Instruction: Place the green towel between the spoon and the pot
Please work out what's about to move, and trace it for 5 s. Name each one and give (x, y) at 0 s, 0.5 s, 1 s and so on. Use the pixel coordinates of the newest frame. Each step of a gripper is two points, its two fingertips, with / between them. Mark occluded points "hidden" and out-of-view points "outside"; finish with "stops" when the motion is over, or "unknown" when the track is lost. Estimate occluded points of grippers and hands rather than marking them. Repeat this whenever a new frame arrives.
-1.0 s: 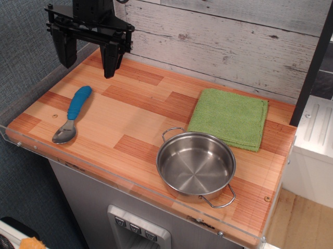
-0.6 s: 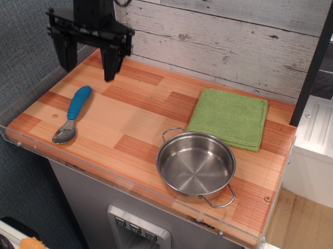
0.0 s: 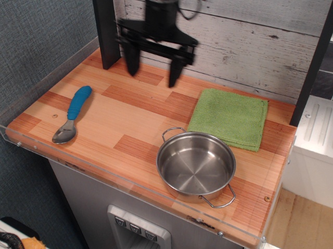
green towel: (229, 119) (229, 119) (229, 119) (228, 118) (221, 116) (188, 107) (159, 105) (137, 121) (126, 134) (122, 141) (116, 148)
black robot gripper: (133, 75)/(171, 87) (191, 93)/(214, 99) (225, 113)/(230, 114) (224, 121)/(230, 123) (217, 119)/(223, 121) (185, 110)/(190, 112) (157, 108)/(162, 110) (134, 124)/(140, 126) (122, 137)/(127, 140) (118, 143)/(124, 146) (114, 149)/(120, 151)

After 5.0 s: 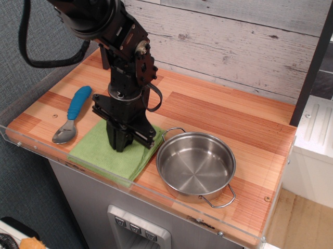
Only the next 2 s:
black robot gripper: (114, 149)/(120, 151) (103, 134)/(122, 146) (91, 118)/(123, 137) (128, 90)/(162, 110) (174, 74)/(209, 95)

